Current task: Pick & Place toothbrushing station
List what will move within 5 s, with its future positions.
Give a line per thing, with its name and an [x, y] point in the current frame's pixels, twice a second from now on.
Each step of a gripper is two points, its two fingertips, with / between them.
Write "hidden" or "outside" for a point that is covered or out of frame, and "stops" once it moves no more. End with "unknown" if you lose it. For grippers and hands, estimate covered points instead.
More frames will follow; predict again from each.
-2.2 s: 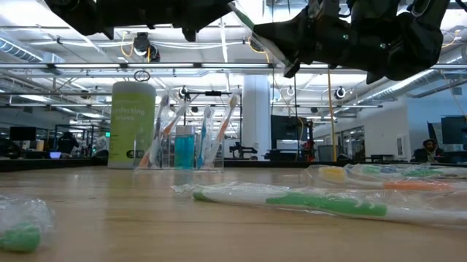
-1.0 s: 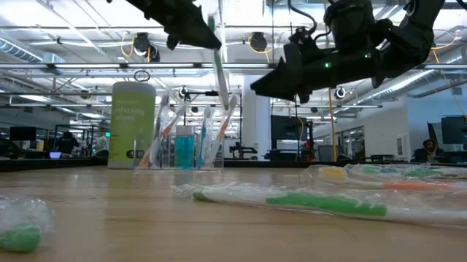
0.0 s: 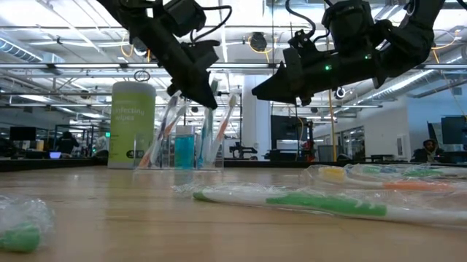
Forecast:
wrapped green and white toothbrush: [13, 224] [13, 224] [13, 224] [13, 224] [13, 224] [13, 224] [13, 224] [10, 221] [42, 194] [74, 166] [98, 146]
robot's left gripper: [215, 109]/[216, 108] [209, 115]/[211, 115] [207, 83]/[212, 80] [181, 48]/[182, 41] [129, 58]/[115, 44] [72, 97]/[32, 78] [14, 127]/outside outside outside [86, 130]/[82, 132] [146, 66]/[145, 67]
robot's right gripper: [256, 90]/[260, 93] [256, 90]/[260, 93] [257, 97]/[262, 99] [256, 96]/[258, 100] [257, 100]/[259, 103] stops

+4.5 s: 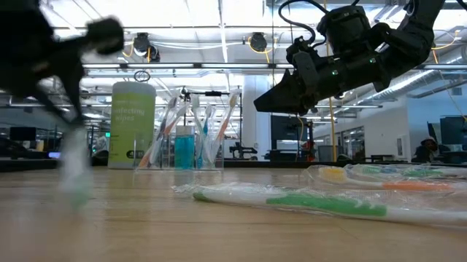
wrapped green and white toothbrush: [74, 166] [98, 146] [122, 126] [142, 112] [146, 118] [149, 124] [151, 129] stops
robot's left gripper: [86, 130]/[82, 132] [146, 66]/[145, 67] [141, 71]/[140, 71] [142, 87]/[140, 87] [146, 108]/[140, 108] [157, 108]/[150, 111] [162, 103]/[147, 109] [166, 73]/[156, 80] [136, 69]/[131, 65] [55, 87]/[49, 79] outside
robot's right gripper: [258, 101]/[260, 105] [258, 101]/[260, 105] [258, 101]/[260, 105] [258, 101]/[260, 105] [258, 101]/[260, 105] [258, 101]/[260, 105] [258, 102]/[260, 105] [261, 110]/[263, 113] [288, 114]/[291, 116] [313, 118]/[317, 121] [331, 132]/[337, 134]

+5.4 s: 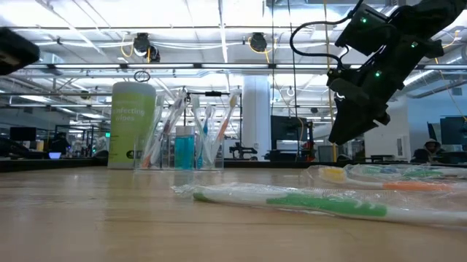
wrapped blue and white toothbrush: [388, 170] [388, 170] [388, 170] [387, 170] [384, 170] [374, 169] [333, 145] [309, 121] [277, 107] [224, 93] [220, 90]
robot's left gripper: outside outside [18, 131]/outside [66, 131]/[27, 128] [66, 131]/[27, 128] [64, 132]/[23, 128] [77, 128]/[39, 127] [189, 82]/[195, 77] [222, 74]/[230, 61] [197, 51]/[204, 42] [187, 62]/[192, 54]
robot's right gripper: [331, 132]/[337, 134] [329, 129]/[333, 131] [388, 138]/[400, 140] [383, 149]/[398, 152] [376, 164]/[391, 170] [374, 168]/[375, 168] [326, 125]/[326, 125] [320, 110]/[320, 110] [283, 65]/[283, 65] [231, 82]/[231, 82] [228, 81]/[228, 81]

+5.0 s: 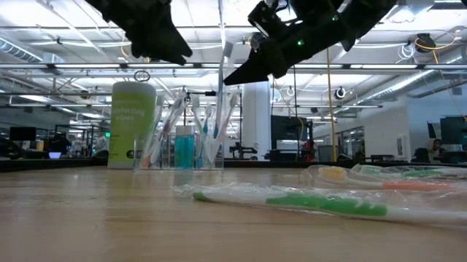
wrapped blue and white toothbrush: [220, 90] [218, 85] [216, 81] [214, 77] [211, 77] [201, 82] [171, 87] [156, 110] [153, 123] [153, 126] [155, 129]
robot's left gripper: [187, 62]/[192, 54] [207, 72]/[213, 64] [217, 62]/[224, 53] [222, 64]/[228, 57] [226, 61]/[227, 60] [217, 68]/[217, 68] [177, 58]/[177, 58] [163, 96]/[163, 95] [155, 113]/[158, 111] [156, 117]/[159, 116] [159, 109]/[168, 106]
robot's right gripper: [228, 81]/[228, 81] [226, 75]/[226, 75] [223, 68]/[223, 68] [223, 68]/[223, 68] [223, 69]/[223, 69] [225, 76]/[227, 76] [227, 79]/[228, 79] [227, 79]/[229, 79] [231, 87]/[233, 88] [263, 91]/[261, 96] outside

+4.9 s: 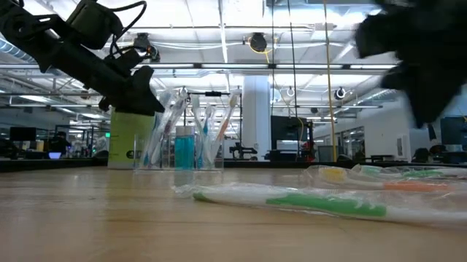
small blue mouthwash bottle: hidden hidden hidden hidden hidden hidden hidden hidden [294, 63] [218, 71] [192, 94]
robot's left gripper: [156, 114]/[165, 111] [156, 108]/[167, 106] [160, 104]/[170, 101] [163, 97]/[173, 94] [163, 97]/[173, 94] [163, 97]/[172, 95] [163, 97]/[173, 94] [163, 96]/[173, 93] [170, 73]/[179, 68] [164, 45]/[172, 39] [162, 55]/[170, 51]
robot's right gripper: [434, 116]/[423, 121] outside outside outside outside outside outside outside [311, 48]/[307, 53] [215, 42]/[217, 44] [170, 81]/[175, 81]

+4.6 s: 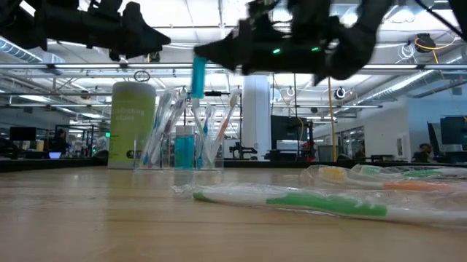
small blue mouthwash bottle: [198, 73] [191, 99] [183, 126] [177, 144] [175, 147] stops
wrapped green and white toothbrush: [414, 173] [414, 173] [414, 173] [414, 173] [414, 173] [414, 173] [414, 173] [414, 173] [409, 173] [404, 173] [404, 173]
robot's left gripper: [163, 47]/[171, 40] [161, 54]/[169, 51] [158, 51]/[166, 47] [158, 51]/[166, 48] [158, 53]/[166, 49] [158, 53]/[166, 49] [158, 53]/[166, 49] [158, 62]/[166, 57] stops
robot's right gripper: [198, 53]/[200, 55] [170, 89]/[175, 90] [175, 107]/[180, 107] [179, 118]/[188, 118] [213, 98]/[218, 98] [326, 108]/[327, 110] [396, 153]/[391, 148] [384, 158]/[379, 152] [392, 162]/[390, 159] [360, 152]/[356, 152] [351, 141]/[345, 145]

